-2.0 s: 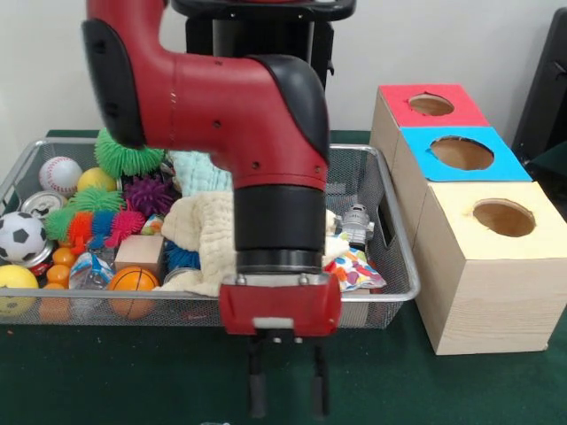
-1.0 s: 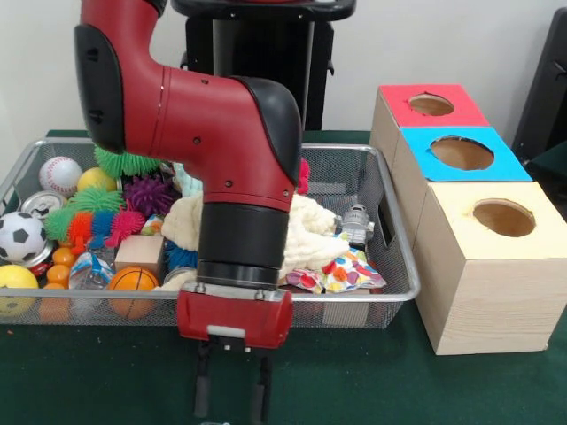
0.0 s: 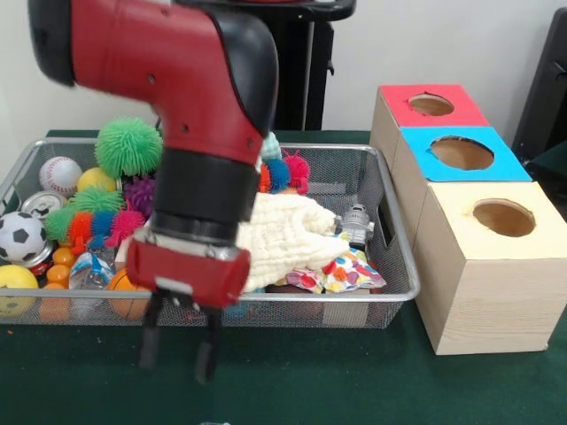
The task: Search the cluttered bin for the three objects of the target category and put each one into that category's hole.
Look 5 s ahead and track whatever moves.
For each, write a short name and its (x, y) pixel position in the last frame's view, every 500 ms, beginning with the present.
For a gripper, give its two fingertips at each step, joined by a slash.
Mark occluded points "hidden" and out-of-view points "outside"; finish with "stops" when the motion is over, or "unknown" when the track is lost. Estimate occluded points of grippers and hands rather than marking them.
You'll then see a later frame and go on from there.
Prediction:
gripper: (186, 378)/(145, 366) (101, 253)/(68, 234) (56, 204)/(26, 186) (111, 211)/(80, 196) (125, 212)/(95, 197) (119, 220)/(89, 205) (127, 235)/(98, 220) (131, 258)/(101, 243) (97, 271)/(67, 255) (58, 266)/(30, 249) (84, 260)/(56, 244)

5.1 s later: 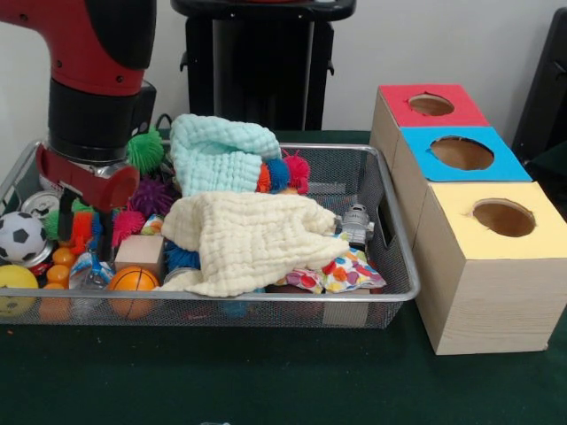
gripper: (88, 258)/(61, 243) (100, 255)/(73, 240) (114, 266)/(88, 252) (107, 274)/(81, 260) (90, 278)/(63, 264) (88, 281)/(61, 267) (92, 279)/(67, 266) (101, 273)/(101, 273) (116, 273)/(116, 273) (146, 277)/(115, 265) (158, 276)/(125, 264)

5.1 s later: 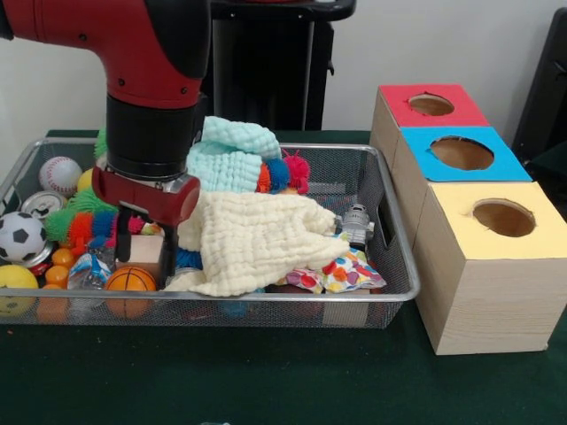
crushed clear plastic bottle: (90, 275) (90, 275) (90, 275) (90, 275) (90, 275) (89, 276) (88, 277) (87, 277) (88, 277) (90, 264) (72, 229)
gripper: (156, 275)/(123, 264) (134, 268)/(102, 255) (109, 259)/(78, 245) (95, 255)/(65, 241) (104, 262)/(76, 249) (99, 271)/(72, 258) (98, 271)/(71, 259) (77, 276)/(77, 275) (77, 277)/(76, 276) (81, 263)/(80, 263) (60, 217)/(59, 217)

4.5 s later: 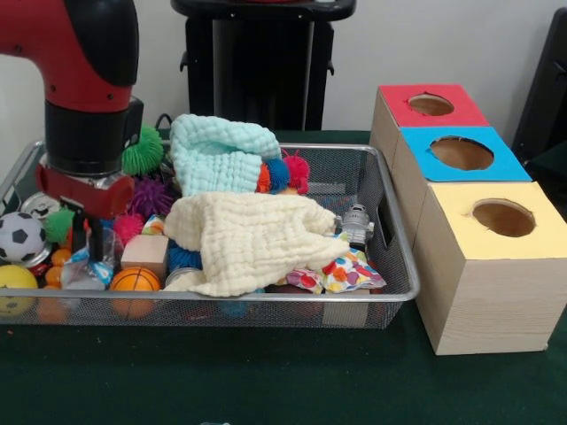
crushed clear plastic bottle: (90, 264) (72, 229) (107, 166) (191, 114) (278, 90) (330, 80) (360, 74) (386, 79) (392, 106) (443, 106) (486, 87)
gripper: (81, 263)/(80, 263) (60, 218)/(59, 217) (75, 154)/(74, 154) (181, 98)/(180, 97) (273, 79)/(272, 79) (322, 68)/(321, 68) (350, 65)/(349, 64) (381, 67)/(380, 66) (385, 93)/(384, 92) (429, 101)/(428, 101) (467, 80)/(467, 79)

